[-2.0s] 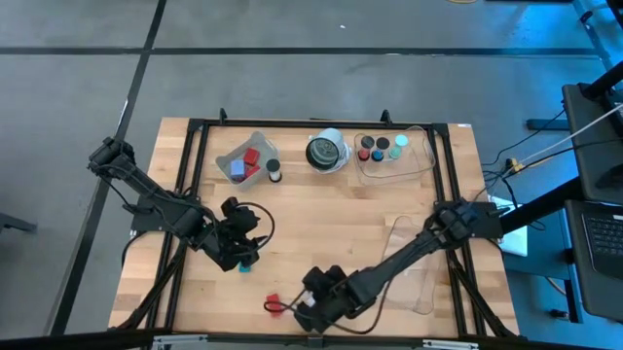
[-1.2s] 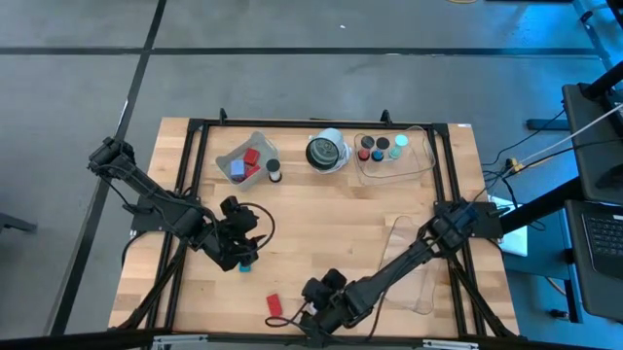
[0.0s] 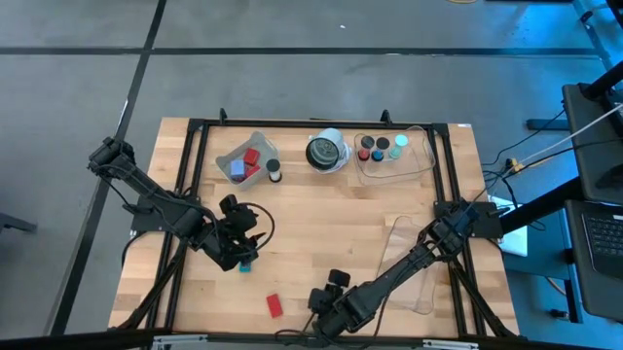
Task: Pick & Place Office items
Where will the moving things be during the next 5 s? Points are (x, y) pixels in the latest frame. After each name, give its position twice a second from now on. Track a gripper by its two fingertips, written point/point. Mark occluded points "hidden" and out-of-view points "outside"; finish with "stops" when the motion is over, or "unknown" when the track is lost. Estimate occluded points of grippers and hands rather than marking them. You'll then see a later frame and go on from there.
robot's left gripper: (258, 216)/(265, 233) (259, 211)/(267, 227) (260, 204)/(269, 220) (261, 196)/(271, 211) (262, 199)/(271, 214) (262, 200)/(272, 214) (262, 200)/(272, 214) (258, 226)/(265, 241) (235, 243)/(247, 252) (240, 249)/(253, 258) (243, 255)/(255, 265)
robot's right gripper: (321, 306)/(323, 296) (334, 290)/(339, 279) (373, 259)/(380, 249) (412, 256)/(418, 248) (405, 263)/(411, 254) (401, 264)/(409, 255) (404, 268)/(414, 256) (405, 263)/(419, 248) (382, 251)/(395, 235) stops

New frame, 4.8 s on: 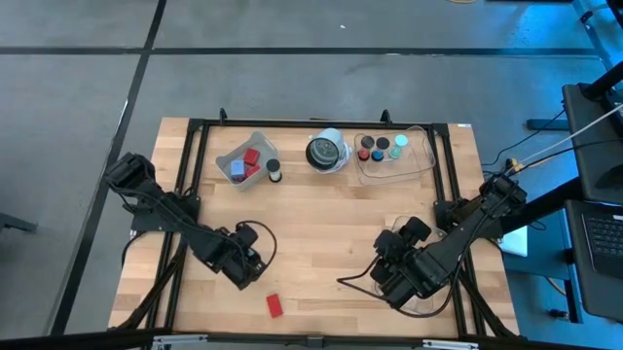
teal sharpener: hidden hidden hidden hidden hidden hidden (306, 289) (307, 291) (306, 295) (315, 296) (328, 296)
robot's left gripper: (246, 248)/(257, 258) (241, 257)/(254, 265) (238, 258)/(252, 266) (241, 258)/(250, 265) (259, 253)/(264, 260) (302, 271)/(302, 281) (307, 287)/(304, 298) (310, 286)/(306, 297) (309, 289)/(304, 300) (307, 291)/(302, 304) (306, 252)/(304, 268)
robot's right gripper: (381, 250)/(393, 234) (379, 248)/(391, 231) (379, 247)/(390, 231) (378, 247)/(390, 230) (372, 252)/(382, 234) (329, 288)/(327, 265) (318, 296)/(311, 270) (310, 305)/(300, 282) (307, 300)/(302, 289) (308, 305)/(305, 299) (344, 300)/(342, 294)

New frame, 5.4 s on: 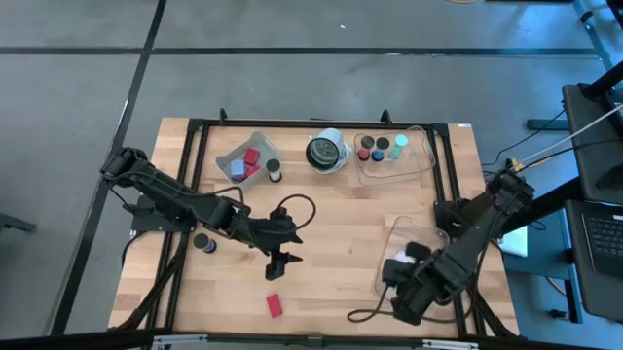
red rectangular block: (274, 305) (274, 305) (274, 305) (274, 305) (274, 305) (274, 305) (276, 305) (276, 305) (277, 305) (290, 284) (304, 239)
robot's left gripper: (302, 243)/(302, 259) (299, 249)/(299, 265) (297, 252)/(297, 268) (281, 273)/(277, 289) (269, 292)/(260, 308) (275, 299)/(262, 307) (279, 301)/(265, 308) (284, 297)/(270, 305) (282, 296)/(271, 304) (289, 279)/(282, 288) (300, 231)/(302, 242)
robot's right gripper: (398, 288)/(399, 283) (409, 277)/(410, 272) (408, 277)/(409, 272) (409, 284)/(414, 268) (407, 284)/(413, 266) (406, 285)/(413, 268) (405, 285)/(412, 269) (404, 285)/(412, 268) (404, 286)/(411, 269) (401, 289)/(409, 272) (346, 264)/(357, 247)

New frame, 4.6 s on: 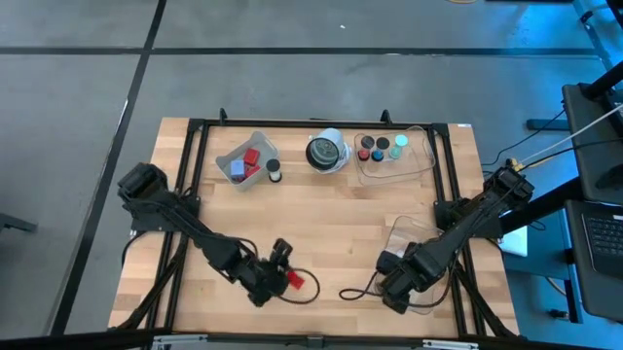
red rectangular block: (293, 279) (304, 236) (307, 225) (307, 222) (308, 218) (310, 214) (335, 228) hidden hidden hidden hidden
robot's left gripper: (293, 270)/(288, 280) (301, 225)/(304, 236) (301, 217)/(306, 228) (300, 212)/(306, 223) (304, 209)/(309, 220) (304, 210)/(311, 224) (282, 198)/(297, 213) (311, 236)/(313, 257) (311, 243)/(312, 264) (306, 242)/(307, 263) (305, 242)/(307, 262)
robot's right gripper: (397, 291)/(405, 274) (338, 257)/(349, 240) (312, 241)/(323, 225) (307, 230)/(318, 215) (311, 223)/(315, 218) (312, 222)/(315, 218) (334, 232)/(337, 229) (378, 259)/(381, 256) (406, 258)/(410, 255) (418, 257)/(422, 254) (412, 254)/(416, 252)

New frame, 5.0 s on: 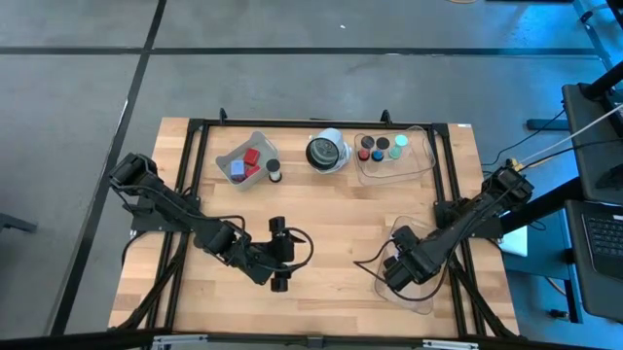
robot's left gripper: (305, 242)/(307, 262) (298, 245)/(300, 265) (256, 253)/(260, 270) (214, 225)/(223, 240) (211, 216)/(218, 227) (195, 238)/(205, 250) (198, 234)/(211, 248) (204, 230)/(218, 243) (194, 231)/(210, 242) stops
robot's right gripper: (412, 254)/(416, 252) (408, 258)/(422, 249) (395, 263)/(410, 250) (375, 254)/(389, 240) (376, 257)/(390, 243) (374, 255)/(388, 240) (369, 256)/(383, 242) stops

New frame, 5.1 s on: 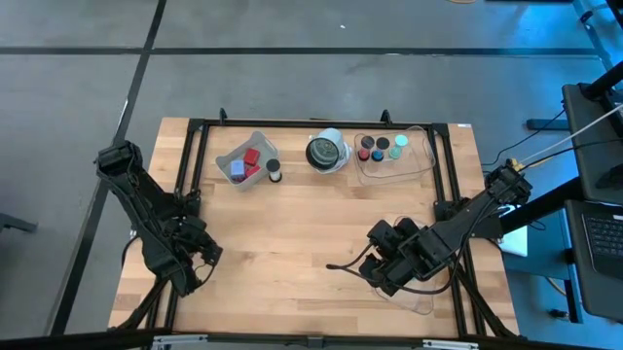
blue sand timer: hidden hidden hidden (258, 228) (274, 234) (283, 237) (289, 238) (294, 239) (300, 236) (305, 232) (311, 228)
robot's left gripper: (196, 235)/(212, 242) (200, 236)/(212, 241) (239, 227)/(245, 236) (246, 221)/(252, 233) (262, 227)/(269, 240) (277, 227)/(282, 242) (284, 226)/(288, 243) (284, 226)/(288, 243) (284, 226)/(288, 243) (283, 222)/(289, 244) (283, 204)/(293, 227)
robot's right gripper: (367, 256)/(381, 241) (365, 254)/(379, 239) (335, 254)/(345, 233) (301, 260)/(304, 235) (293, 252)/(296, 228) (299, 255)/(304, 230) (298, 257)/(305, 225) (298, 252)/(305, 225) (299, 248)/(304, 230) (299, 251)/(304, 233) (310, 241)/(315, 225)

